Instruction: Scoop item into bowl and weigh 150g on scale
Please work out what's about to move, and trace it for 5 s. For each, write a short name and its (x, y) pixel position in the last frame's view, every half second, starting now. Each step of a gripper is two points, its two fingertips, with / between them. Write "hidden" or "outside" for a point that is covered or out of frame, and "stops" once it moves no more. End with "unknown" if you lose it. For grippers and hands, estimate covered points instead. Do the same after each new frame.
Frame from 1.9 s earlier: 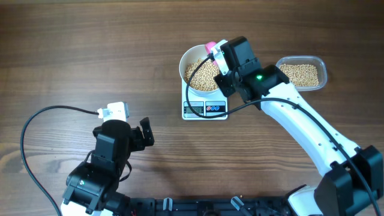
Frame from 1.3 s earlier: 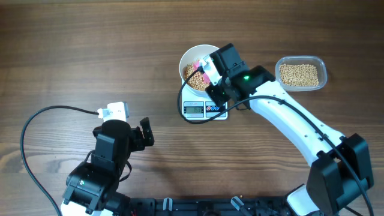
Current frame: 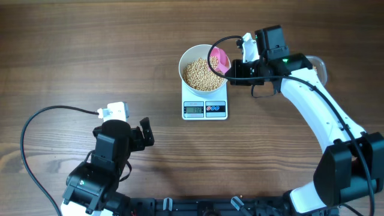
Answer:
pink measuring scoop: (222, 62) (213, 55) (212, 58) (210, 61) (210, 61) stops

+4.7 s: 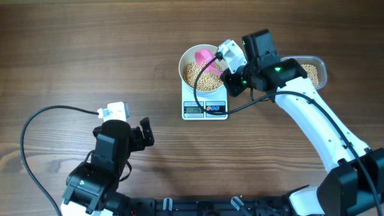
pink measuring scoop: (207, 61) (207, 61) (208, 60) (208, 60) (207, 60) (208, 58) (209, 56) (208, 57) (204, 59) (205, 53) (225, 42)
robot's right gripper: (223, 78)/(223, 77) (222, 77)/(223, 77) (223, 77)/(223, 77) (224, 76)/(225, 76) (225, 75)/(225, 75) (227, 74)/(227, 73) (226, 72)/(227, 72) (226, 73)/(226, 72) (225, 71)/(225, 71) (226, 71)/(226, 71) (236, 52)/(236, 52)

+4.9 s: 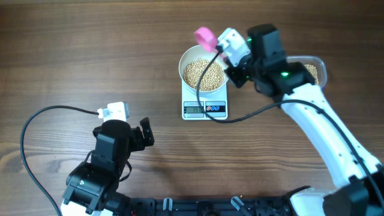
pink measuring scoop: (210, 43) (287, 39) (305, 57) (306, 77) (298, 78) (295, 75) (304, 67) (284, 53) (234, 49) (217, 52) (215, 55)
robot's right gripper: (227, 59)/(227, 59) (295, 48)/(295, 48) (317, 81)/(318, 81) (309, 89)/(310, 89) (301, 91)/(301, 91) (296, 88)/(296, 88) (315, 85)/(315, 85) (306, 68)/(306, 68) (238, 74)/(238, 74) (230, 71)/(230, 71) (229, 72)/(230, 72)

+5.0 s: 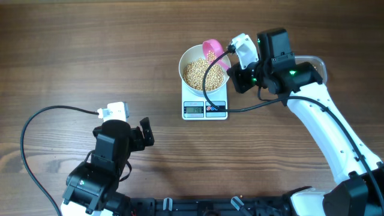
pink measuring scoop: (215, 55) (213, 56) (212, 55) (212, 55) (212, 54) (212, 54) (211, 55) (213, 56) (213, 55) (212, 57) (244, 37)
robot's right gripper: (229, 72)/(230, 72) (226, 74)/(226, 74) (227, 73)/(228, 73) (227, 72)/(228, 71) (226, 72)/(226, 72) (226, 72)/(226, 72) (227, 74)/(227, 73) (229, 73)/(229, 73) (228, 73)/(229, 73) (224, 75)/(224, 75) (244, 60)/(245, 60)

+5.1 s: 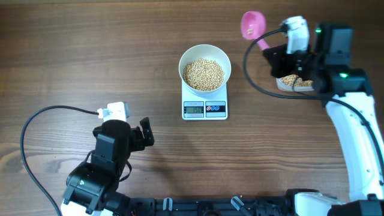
pink measuring scoop: (256, 30) (317, 53) (318, 65) (308, 60) (307, 58) (295, 48) (280, 35) (255, 26) (293, 33) (306, 52) (308, 73)
robot's left gripper: (116, 123)/(147, 119) (116, 123)/(147, 119) (116, 123)/(147, 119) (116, 123)/(147, 119) (151, 120)/(178, 122) (164, 128)/(188, 130) (162, 127)/(186, 128) (157, 125)/(183, 126) stops
robot's right gripper: (266, 53)/(266, 52) (320, 73)/(321, 73) (322, 83)/(323, 83) (309, 77)/(310, 77) (310, 76)/(310, 76) (308, 76)/(308, 76) (288, 58)/(288, 57) (260, 48)/(260, 48) (304, 40)/(304, 40) (305, 82)/(305, 82) (309, 85)/(313, 86)

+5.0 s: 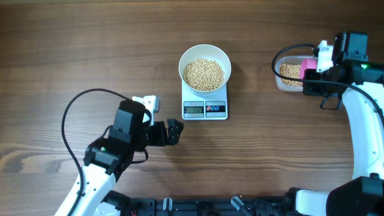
pink measuring scoop: (308, 73) (295, 73) stops
robot's right gripper: (309, 85)/(313, 86) (301, 76)/(327, 79) (309, 55)/(338, 58) (308, 76)/(338, 80) (318, 108)/(352, 114) (310, 120)/(348, 133) (304, 108)/(342, 115) (276, 111)/(310, 105) (277, 110)/(311, 106) stops

